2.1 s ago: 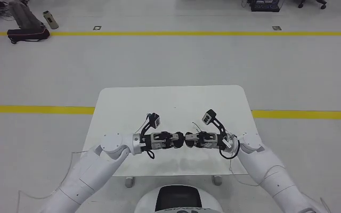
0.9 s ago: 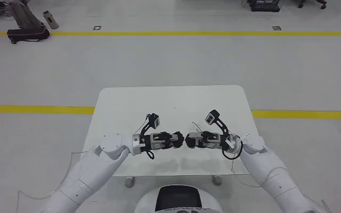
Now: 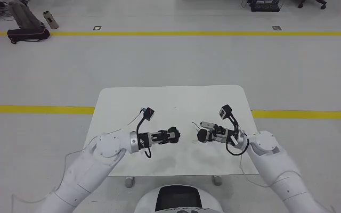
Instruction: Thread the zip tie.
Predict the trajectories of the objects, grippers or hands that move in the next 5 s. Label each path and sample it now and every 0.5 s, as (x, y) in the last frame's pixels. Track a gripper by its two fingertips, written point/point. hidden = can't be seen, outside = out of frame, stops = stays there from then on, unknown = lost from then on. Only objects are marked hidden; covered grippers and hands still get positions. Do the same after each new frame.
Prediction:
robot's left gripper: (179, 134)/(180, 134) (179, 135)/(179, 135) (174, 132)/(174, 132) (172, 131)/(173, 131) (172, 131)/(173, 131) (172, 131)/(173, 131) (172, 131)/(173, 131) (166, 126)/(166, 126) (154, 129)/(154, 129) (148, 127)/(148, 127) (149, 127)/(149, 127)
robot's right gripper: (202, 123)/(198, 136) (204, 121)/(203, 133) (202, 116)/(208, 127) (200, 117)/(210, 125) (191, 124)/(211, 125) (190, 127)/(213, 124) (189, 132)/(212, 125) (190, 135)/(214, 125) stops

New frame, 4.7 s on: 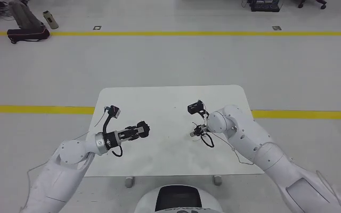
robot's right gripper: (189, 136)/(213, 125) (189, 136)/(212, 125) (191, 139)/(215, 126) (191, 135)/(216, 125) (190, 134)/(215, 125) (195, 133)/(209, 128) (198, 132)/(207, 129) (198, 132)/(205, 130) stops

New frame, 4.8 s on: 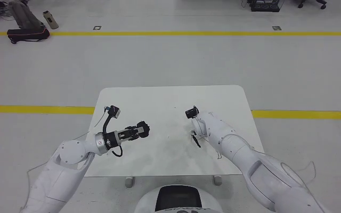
black zip tie: hidden hidden hidden hidden hidden hidden hidden (206, 122) (207, 120) (200, 112) (197, 109)
robot's right gripper: (198, 133)/(204, 131) (199, 133)/(205, 130) (199, 134)/(204, 132) (201, 132)/(202, 132) (197, 134)/(207, 131) (202, 134)/(203, 134) (201, 129)/(201, 129) (203, 123)/(203, 123) (207, 119)/(207, 119) (199, 109)/(199, 109) (196, 106)/(196, 106)

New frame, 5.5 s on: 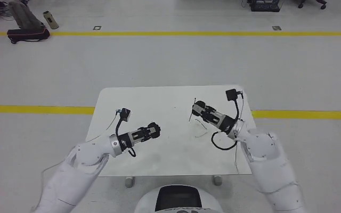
black zip tie: (193, 109) (185, 109) (179, 110) (176, 111) (173, 112) (172, 112) (171, 112) (170, 112) (169, 113) (168, 114) (167, 115)
robot's left gripper: (159, 127)/(159, 127) (162, 125)/(162, 125) (164, 123)/(164, 123) (166, 123)/(166, 123) (163, 122)/(163, 121) (161, 121)/(161, 121) stops
robot's right gripper: (192, 106)/(192, 106) (186, 107)/(186, 107) (179, 106)/(179, 106) (176, 107)/(176, 106) (173, 108)/(173, 108) (174, 107)/(174, 107) (171, 108)/(171, 108) (171, 109)/(171, 109) (171, 109)/(171, 109) (170, 109)/(170, 109) (168, 110)/(168, 110)

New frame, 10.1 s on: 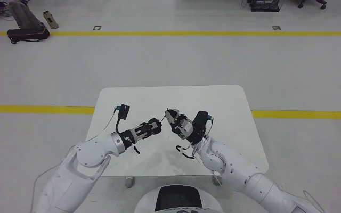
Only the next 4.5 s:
robot's left gripper: (160, 123)/(160, 123) (160, 123)/(160, 123) (160, 123)/(160, 123) (160, 123)/(160, 123) (160, 123)/(160, 123) (161, 123)/(161, 123) (162, 122)/(162, 122) (169, 125)/(169, 125) (172, 126)/(172, 125) (172, 120)/(172, 119)
robot's right gripper: (166, 111)/(166, 111) (164, 113)/(164, 113) (163, 114)/(163, 114) (161, 115)/(162, 115) (163, 126)/(177, 108) (166, 129)/(183, 108) (176, 142)/(197, 112) (174, 146)/(194, 114) (176, 147)/(197, 116) (177, 142)/(203, 112)

